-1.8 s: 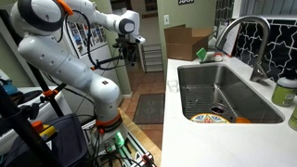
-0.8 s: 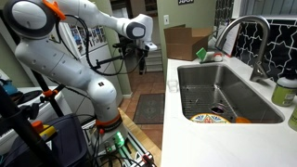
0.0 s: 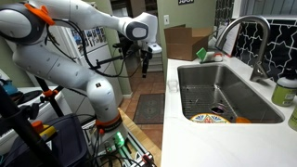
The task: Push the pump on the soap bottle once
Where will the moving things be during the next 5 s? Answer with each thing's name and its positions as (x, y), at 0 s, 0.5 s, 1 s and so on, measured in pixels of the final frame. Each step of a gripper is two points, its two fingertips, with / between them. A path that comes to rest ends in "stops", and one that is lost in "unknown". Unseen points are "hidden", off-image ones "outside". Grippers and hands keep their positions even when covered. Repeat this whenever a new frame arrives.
gripper: (144, 78)/(145, 71) (157, 71)/(158, 66) (188, 46)/(188, 40) (188, 46)/(188, 40) (226, 34)/(224, 28) (263, 42)/(257, 36) (267, 43)/(261, 37) (264, 66)/(266, 57) (281, 63)/(280, 55) (288, 64)/(286, 62) (295, 62)/(295, 62)

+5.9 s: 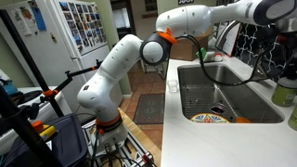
gripper: (290, 69)/(290, 69) (295, 61)/(295, 61) (294, 63)/(294, 63) outside (295, 67)/(295, 67) (295, 67)/(295, 67) (295, 67)/(295, 67) (295, 67)/(295, 67) stops

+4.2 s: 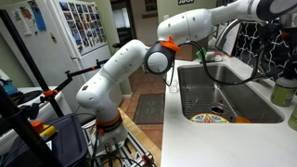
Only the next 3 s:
gripper: (295, 68)/(295, 67) (294, 69)/(294, 69) (295, 69)/(295, 69) (295, 69)/(295, 69) outside/(295, 67) outside outside

